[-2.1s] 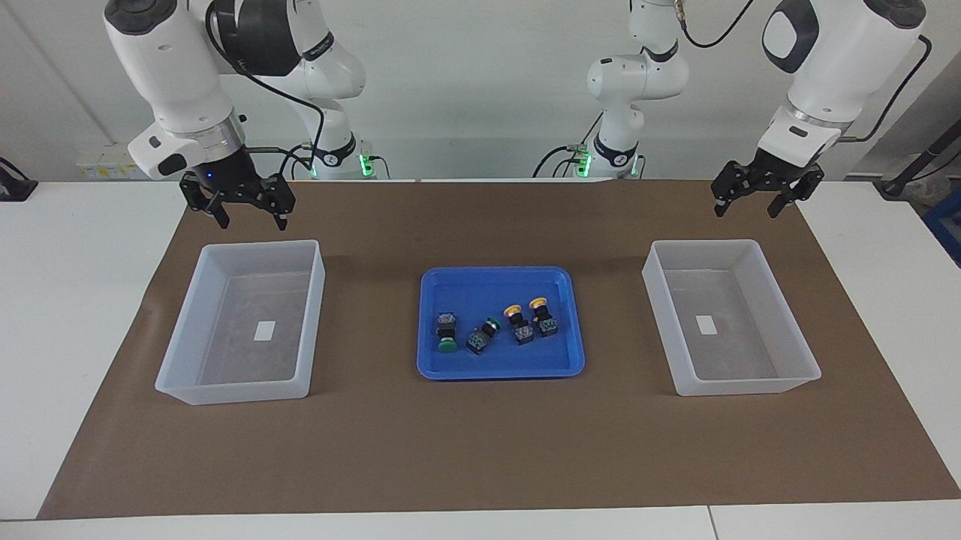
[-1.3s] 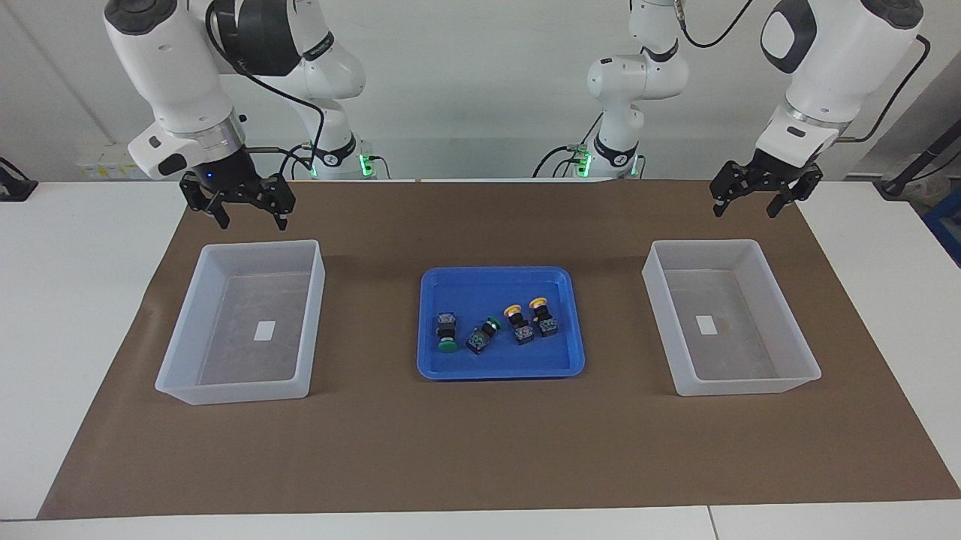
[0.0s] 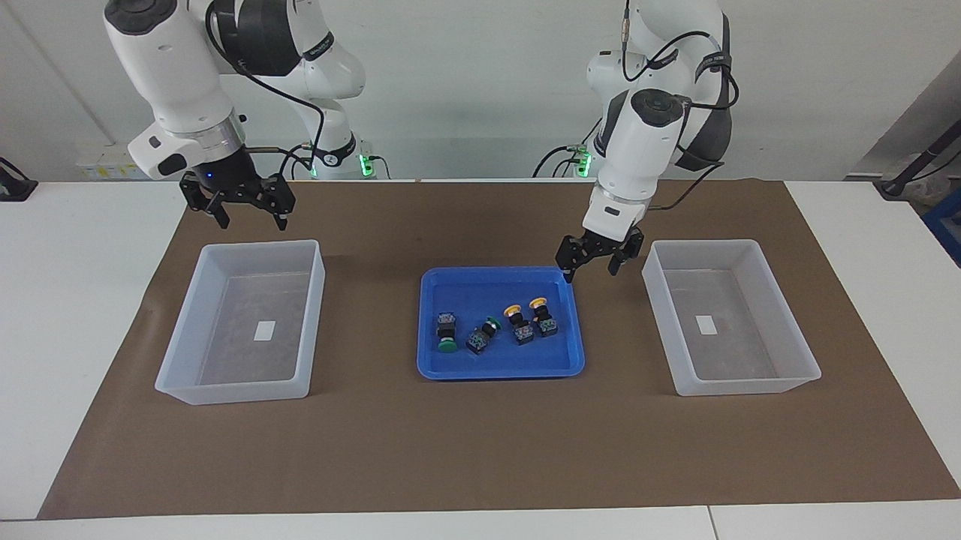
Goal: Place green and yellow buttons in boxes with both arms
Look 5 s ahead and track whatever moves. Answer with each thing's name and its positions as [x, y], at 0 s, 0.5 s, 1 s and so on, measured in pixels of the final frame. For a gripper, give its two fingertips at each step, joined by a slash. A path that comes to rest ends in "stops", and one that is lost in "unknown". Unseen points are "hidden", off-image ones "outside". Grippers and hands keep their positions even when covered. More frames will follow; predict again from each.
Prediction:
yellow button: [544, 316] [544, 316] [544, 316] [544, 316] [544, 316] [547, 318] [548, 320] [554, 320] [586, 319] [650, 306] [727, 301]
robot's left gripper: [570, 281]/[611, 274] [566, 297]/[605, 290] [535, 315]/[573, 307] [530, 320]/[566, 312] [525, 321]/[561, 313] [529, 322]/[554, 316] [536, 322]/[550, 319] [538, 323]/[551, 320] [573, 321]/[586, 317] [638, 303]/[653, 301] [712, 297]/[728, 296]
robot's right gripper: [228, 225]/[281, 226] [228, 225]/[281, 226] [228, 225]/[281, 226] [228, 225]/[281, 226] [228, 225]/[281, 226] [231, 225]/[284, 226] [233, 225]/[287, 226] [259, 235]/[313, 236] [313, 277]/[364, 278] [369, 309]/[415, 311] [404, 314]/[448, 315]

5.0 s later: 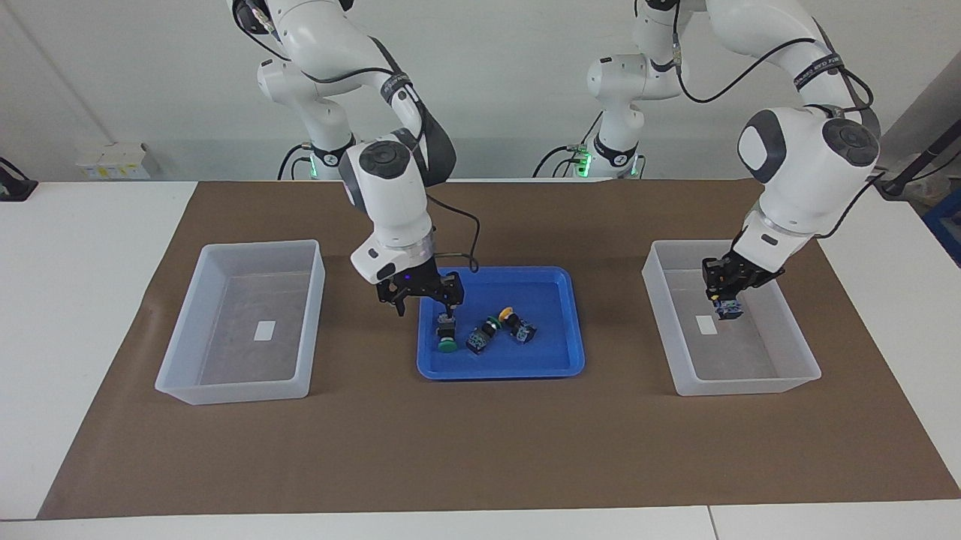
green button: [446, 332] [446, 332] [445, 332] [440, 332] [421, 329] [352, 319] [286, 317] [272, 318] [255, 317] [246, 318] [240, 321]
yellow button: [515, 324] [515, 324] [515, 324] [515, 324] [515, 324] [515, 324] [515, 324] [515, 324] [518, 324] [523, 324] [546, 325]
yellow button: [727, 301] [711, 315] [705, 323] [695, 331] [688, 337] stops
robot's left gripper: [712, 297]/[728, 296] [699, 312]/[714, 311] [691, 318]/[715, 317] [691, 308]/[729, 309] [626, 307]/[660, 301] [566, 315]/[593, 303] [536, 328]/[559, 314] [524, 343]/[547, 328] [511, 336]/[534, 322] [517, 335]/[527, 329] [537, 340]/[548, 333]
robot's right gripper: [404, 314]/[448, 315] [424, 321]/[466, 322] [434, 325]/[470, 325] [441, 329]/[459, 328] [422, 327]/[440, 327] [343, 311]/[364, 313] [282, 309]/[303, 310] [268, 309]/[289, 309] [247, 306]/[268, 305] [239, 311]/[259, 309] [233, 315]/[252, 313]

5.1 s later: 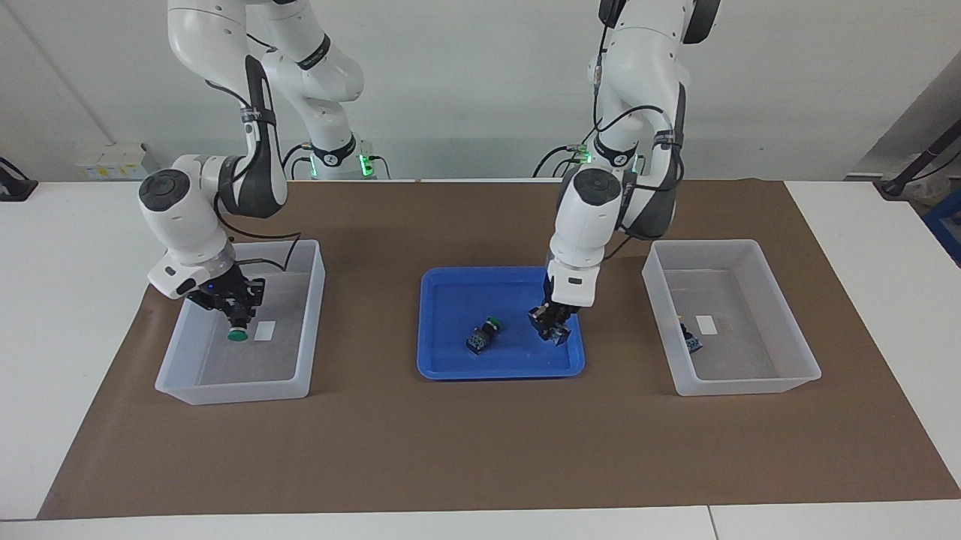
green button: [482, 334] [482, 334] [482, 334] [482, 334] [482, 334] [482, 334] [482, 334] [482, 334] [480, 334] [443, 322] [383, 305]
yellow button: [550, 326] [644, 312] [704, 306] [734, 309] [740, 319] [727, 331] stops
robot's left gripper: [545, 338]/[556, 331] [637, 318]/[651, 313] [694, 310]/[710, 307] [732, 307]/[748, 307] [728, 323]/[743, 323] [718, 338]/[733, 338] [718, 333]/[752, 333] [741, 284]/[779, 284] [723, 230]/[765, 230] [709, 211]/[760, 212] [716, 221]/[768, 222]
robot's right gripper: [232, 316]/[251, 314] [231, 323]/[254, 321] [208, 319]/[256, 316] [269, 305]/[320, 308] [335, 313]/[380, 324] [404, 325]/[443, 340] [449, 333]/[484, 353] [460, 335]/[493, 355] [471, 337]/[486, 346] [458, 328]/[473, 337] [373, 304]/[390, 312]

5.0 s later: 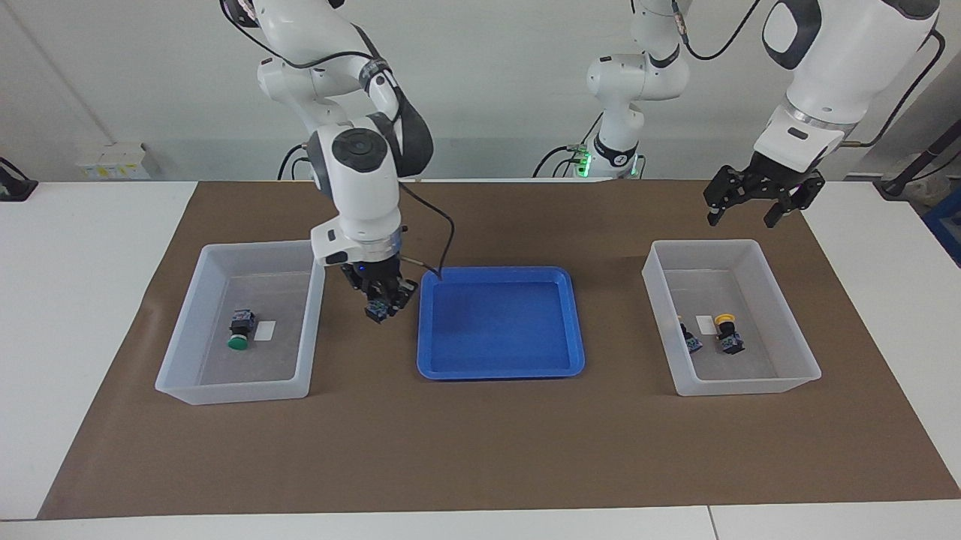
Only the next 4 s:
green button: [383, 305] [293, 298] [258, 314] [264, 336] stops
robot's right gripper: [373, 304]/[390, 312] [278, 296]/[299, 300] [251, 317]/[272, 313] [257, 345]/[276, 340] [250, 348]/[287, 339] [228, 324]/[276, 320] [215, 257]/[267, 262] [217, 217]/[274, 223] [226, 219]/[282, 224]

